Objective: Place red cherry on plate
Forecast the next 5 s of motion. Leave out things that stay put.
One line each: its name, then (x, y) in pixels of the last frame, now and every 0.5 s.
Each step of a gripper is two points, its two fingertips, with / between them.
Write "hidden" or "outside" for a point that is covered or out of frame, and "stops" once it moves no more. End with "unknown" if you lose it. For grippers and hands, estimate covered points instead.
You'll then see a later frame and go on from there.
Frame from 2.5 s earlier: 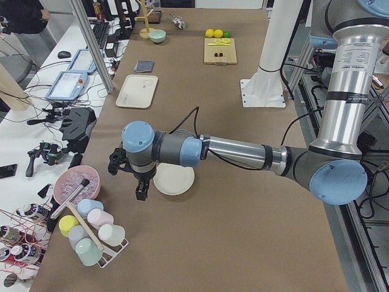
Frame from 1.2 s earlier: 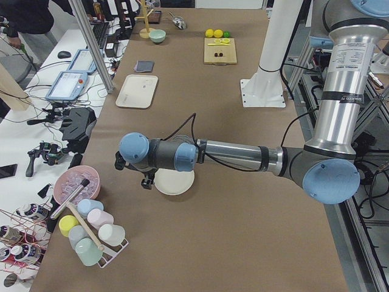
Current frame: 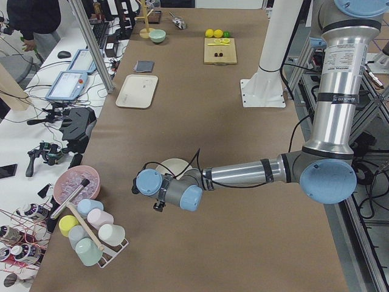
cream round plate: (174, 175) (174, 175) (175, 175) (175, 175) (178, 168) (181, 162) (182, 138) (183, 110) (183, 81) (197, 80) (196, 83)
robot's left gripper: (164, 205)/(171, 186) (167, 201)/(173, 183) (168, 199)/(174, 183) (168, 201)/(174, 187) (171, 195)/(172, 194) (172, 186)/(173, 185) (164, 146)/(164, 145) (160, 99)/(160, 98) (180, 90)/(180, 90) (195, 92)/(195, 92) (194, 98)/(194, 97)

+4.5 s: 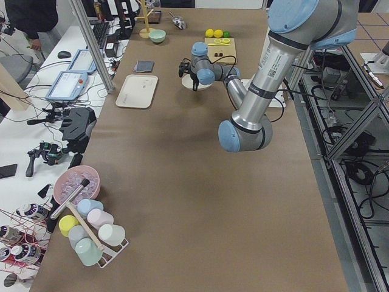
robot's left gripper: (195, 92)/(195, 92) (194, 98)/(194, 97) (192, 99)/(192, 98) (183, 103)/(185, 93) (167, 118)/(170, 104) (162, 157)/(167, 139) (167, 179)/(169, 159) (165, 180)/(167, 160) (161, 176)/(163, 156) (158, 173)/(161, 153) (156, 171)/(160, 151)
robot's right gripper: outside outside outside outside outside outside (196, 10)/(194, 5) (199, 20)/(197, 14) (203, 32)/(202, 26) (209, 42)/(208, 35) (215, 50)/(214, 43)

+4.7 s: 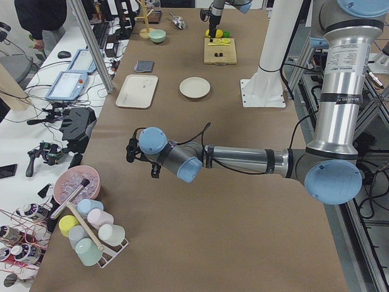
dark red cherry pair: (218, 55) (218, 55) (218, 55) (218, 55) (219, 53) (219, 51) (219, 49) (217, 38) (210, 35) (203, 35) (199, 55)
robot's right gripper: (211, 43)/(210, 37) (217, 52)/(215, 45) (218, 55)/(217, 50) (217, 57)/(217, 54) (217, 57)/(217, 54) (217, 56)/(217, 54) (218, 52)/(217, 51) (216, 40)/(216, 39) (209, 32)/(209, 31) (201, 38)/(201, 36) (192, 58)/(192, 56)

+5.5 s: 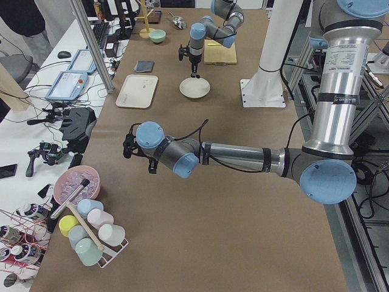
dark red cherry pair: (196, 76) (202, 82) (205, 86) (202, 85) (198, 84) (194, 82) (188, 80) (186, 86) (185, 89) stops
robot's left gripper: (154, 168)/(157, 148) (155, 167)/(157, 147) (155, 167)/(158, 147) (156, 168)/(159, 148) (157, 168)/(159, 148) (157, 169)/(159, 149) (157, 170)/(159, 149) (157, 170)/(159, 150) (157, 169)/(159, 149) (160, 165)/(160, 145) (163, 159)/(164, 139)
robot's right gripper: (193, 77)/(193, 75) (200, 85)/(199, 83) (205, 89)/(205, 86) (204, 90)/(204, 87) (196, 86)/(196, 84) (189, 81)/(190, 79) (185, 81)/(185, 79) (184, 83)/(185, 79) (183, 74)/(185, 66) (178, 39)/(180, 33) (178, 17)/(178, 11)

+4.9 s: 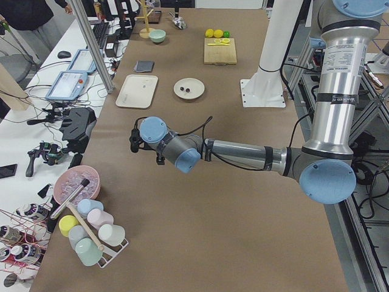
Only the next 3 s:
robot's left gripper: (162, 159)/(163, 140) (163, 160)/(168, 141) (167, 163)/(173, 144) (166, 166)/(170, 146) (156, 183)/(158, 162) (150, 188)/(151, 166) (148, 198)/(151, 176)
robot's right gripper: (178, 19)/(178, 13) (180, 4)/outside outside outside stops

